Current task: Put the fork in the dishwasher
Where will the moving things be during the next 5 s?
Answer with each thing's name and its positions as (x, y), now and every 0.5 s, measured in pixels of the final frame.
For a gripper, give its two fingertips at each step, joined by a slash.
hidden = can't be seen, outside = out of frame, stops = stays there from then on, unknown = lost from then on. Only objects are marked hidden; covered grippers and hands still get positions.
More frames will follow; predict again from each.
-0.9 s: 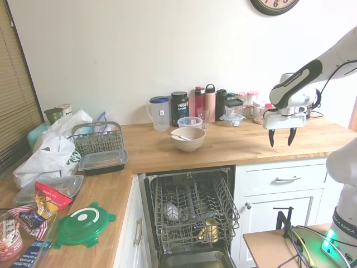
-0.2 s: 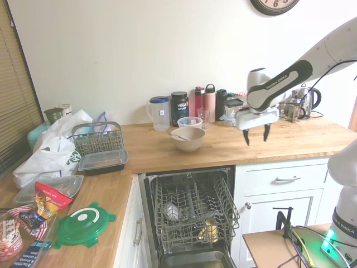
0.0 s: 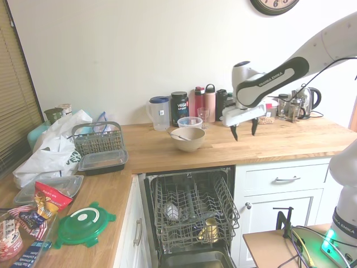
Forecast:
silver fork: (179, 136) (179, 136) (179, 136) (179, 136) (180, 135) (181, 135) (184, 133) (185, 132) (185, 125) (188, 141) (196, 181)
gripper: (250, 133)/(235, 138) (221, 123)/(207, 129) (200, 131)/(188, 137) (191, 136)/(180, 141) (190, 136)/(179, 141) (186, 134)/(181, 136) (187, 135)/(186, 136) (185, 132)/(185, 132) (184, 123)/(184, 123) (186, 137)/(186, 137) (194, 176)/(194, 176)

